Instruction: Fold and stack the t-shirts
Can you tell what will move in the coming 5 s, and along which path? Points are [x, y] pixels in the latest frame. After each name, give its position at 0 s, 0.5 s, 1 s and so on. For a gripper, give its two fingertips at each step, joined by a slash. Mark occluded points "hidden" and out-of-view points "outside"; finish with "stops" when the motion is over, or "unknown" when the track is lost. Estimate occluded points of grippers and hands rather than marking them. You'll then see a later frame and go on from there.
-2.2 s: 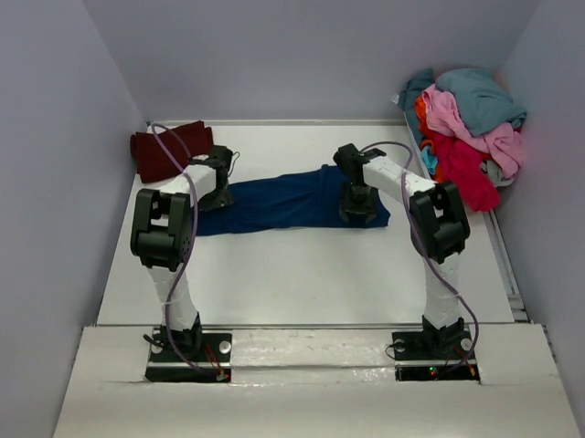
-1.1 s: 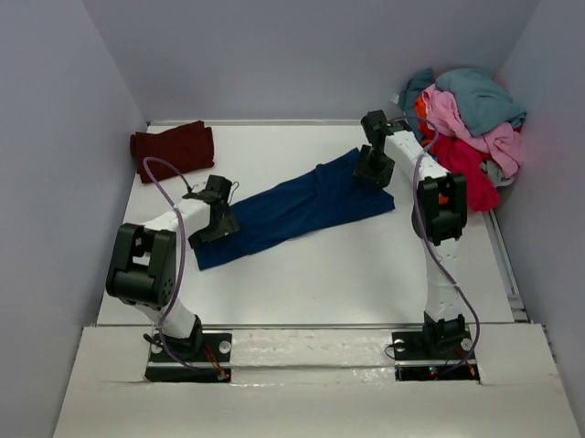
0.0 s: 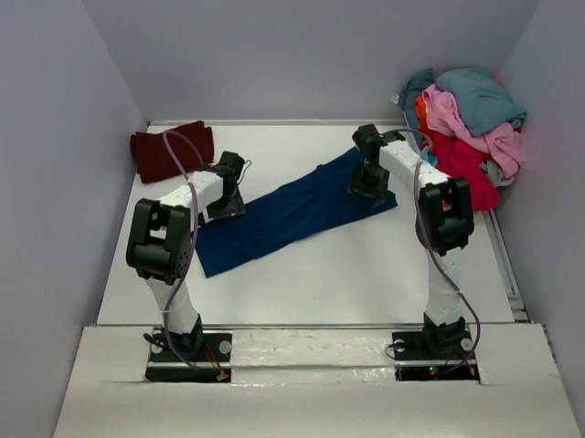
navy blue t-shirt: [295, 211] [295, 211] [295, 211] [295, 210] [295, 210] [289, 226] [290, 241] stops
robot's left gripper: [204, 225]/[231, 219] [208, 226]/[235, 220] [213, 229]/[238, 223] [231, 226]/[231, 225] [231, 233]/[231, 233] [240, 267]/[240, 267] [248, 290]/[248, 290] [244, 278]/[264, 279] [252, 227]/[277, 227] [258, 195]/[279, 192] [252, 193]/[272, 192]
robot's right gripper: [356, 203]/[373, 207] [353, 211]/[370, 215] [355, 209]/[370, 214] [361, 208]/[368, 209] [362, 196]/[370, 198] [357, 182]/[364, 184] [343, 185]/[350, 186] [342, 185]/[355, 187] [348, 166]/[362, 168] [336, 197]/[344, 197] [333, 208]/[341, 209]

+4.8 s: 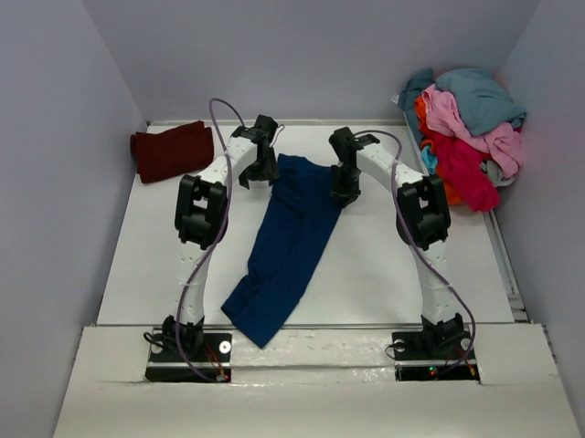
navy blue t-shirt: [290, 245] [290, 245] [289, 244] [288, 242] [287, 241] [287, 241] [287, 241] [287, 241] [290, 238] [297, 229] [299, 227]
robot's left gripper: [250, 188]/[270, 185] [249, 194]/[269, 193] [238, 198]/[258, 196] [234, 177]/[254, 175] [251, 172]/[271, 172] [255, 180]/[275, 181] [255, 180]/[274, 181] [254, 181]/[273, 182] [249, 188]/[269, 188] [250, 185]/[270, 184] [249, 180]/[273, 179]
robot's right gripper: [335, 206]/[342, 207] [333, 208]/[341, 209] [330, 201]/[338, 202] [327, 191]/[336, 193] [332, 180]/[341, 182] [336, 186]/[345, 187] [317, 186]/[324, 187] [316, 208]/[320, 208] [318, 205]/[323, 206] [323, 188]/[330, 190] [321, 187]/[331, 188]

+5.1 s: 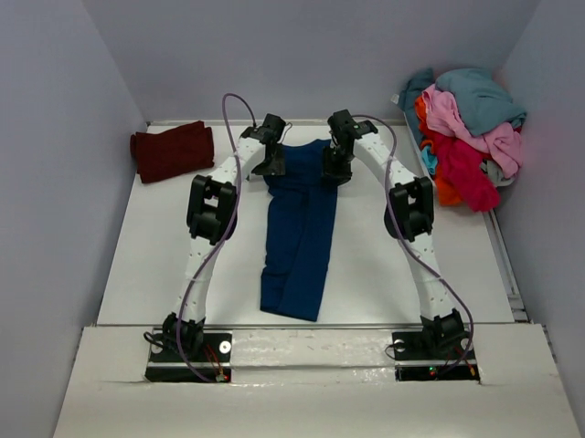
robot's left gripper: [249, 179]/[273, 178] [247, 175]/[272, 174] [239, 175]/[265, 175] [233, 201]/[264, 199] [246, 244]/[277, 242] [242, 276]/[273, 273] [233, 258]/[262, 245] [229, 241]/[257, 228] [219, 224]/[246, 208] [209, 216]/[236, 200] [208, 215]/[236, 199]
robot's right gripper: [321, 185]/[332, 187] [315, 187]/[326, 188] [321, 204]/[333, 202] [318, 241]/[330, 239] [308, 261]/[320, 258] [314, 281]/[325, 277] [304, 291]/[315, 287] [291, 290]/[301, 285] [287, 300]/[296, 294] [272, 302]/[281, 296] [282, 308]/[291, 302]

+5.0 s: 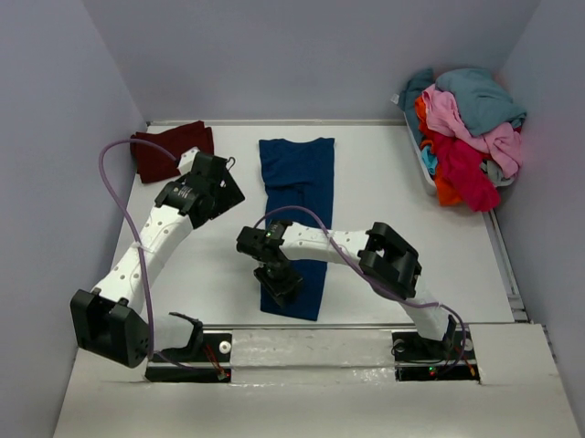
robot's left gripper: [208, 215]/[236, 199] [209, 218]/[237, 202] [209, 216]/[237, 200] [210, 217]/[238, 202] [217, 230]/[245, 220] [218, 238]/[247, 230] [217, 238]/[247, 230] [217, 238]/[246, 230] [217, 238]/[246, 230] [235, 265]/[265, 261] [242, 291]/[271, 286]
robot's right gripper: [282, 308]/[291, 302] [276, 305]/[285, 299] [291, 306]/[291, 306] [298, 297]/[298, 297] [307, 294]/[307, 294] [311, 291]/[311, 291] [317, 300]/[317, 300] [300, 299]/[302, 298] [290, 298]/[310, 287] [318, 309]/[340, 300] [318, 314]/[338, 307]

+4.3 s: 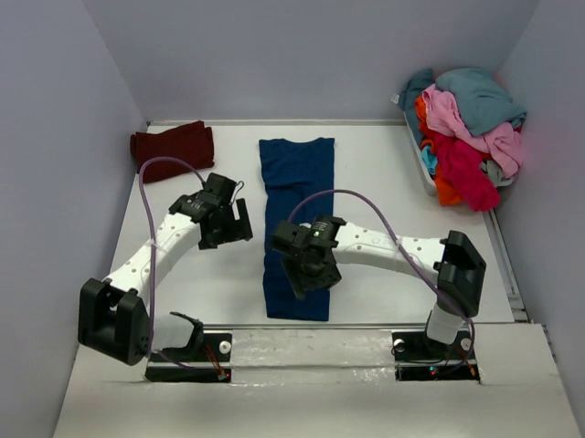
robot's left gripper: [218, 245]/[247, 239] [242, 282]/[272, 278] [243, 294]/[273, 289] [248, 299]/[274, 296] [254, 302]/[265, 301] [259, 294]/[273, 294] [259, 293]/[278, 293] [265, 299]/[279, 300] stops
robot's right gripper: [304, 297]/[326, 288] [321, 315]/[342, 308] [316, 315]/[335, 308] [315, 311]/[333, 305] [317, 311]/[328, 307] [318, 309]/[328, 306] [319, 309]/[329, 306] [321, 311]/[332, 307] [321, 310]/[330, 307] [317, 312]/[329, 309] [316, 312]/[323, 310]

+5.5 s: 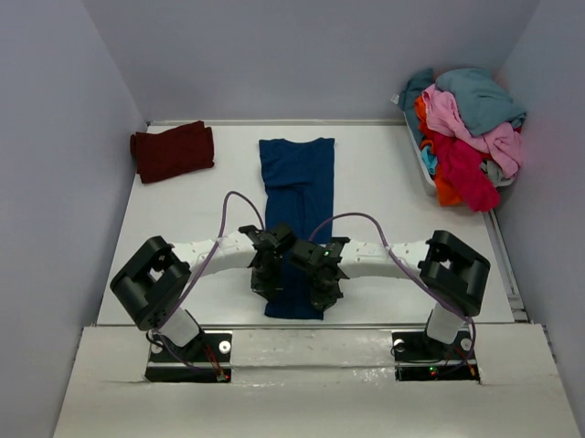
navy blue t-shirt: [298, 227] [299, 222] [298, 219] [297, 216] [297, 207] [297, 200] stops
robot's left gripper: [272, 299]/[272, 299] [274, 291]/[274, 291] [269, 298]/[269, 298] [267, 273]/[267, 273] [269, 233]/[269, 233] [272, 210]/[272, 210] [271, 199]/[271, 199] [261, 202]/[277, 201] [255, 199]/[280, 197] [252, 197]/[277, 194] [246, 214]/[273, 213]
robot's right gripper: [320, 308]/[321, 308] [327, 295]/[328, 295] [325, 305]/[325, 305] [326, 283]/[326, 283] [328, 246]/[328, 246] [326, 220]/[326, 220] [322, 212]/[323, 212] [321, 217]/[322, 217] [314, 206]/[326, 205] [316, 197]/[327, 196] [335, 229]/[341, 228]

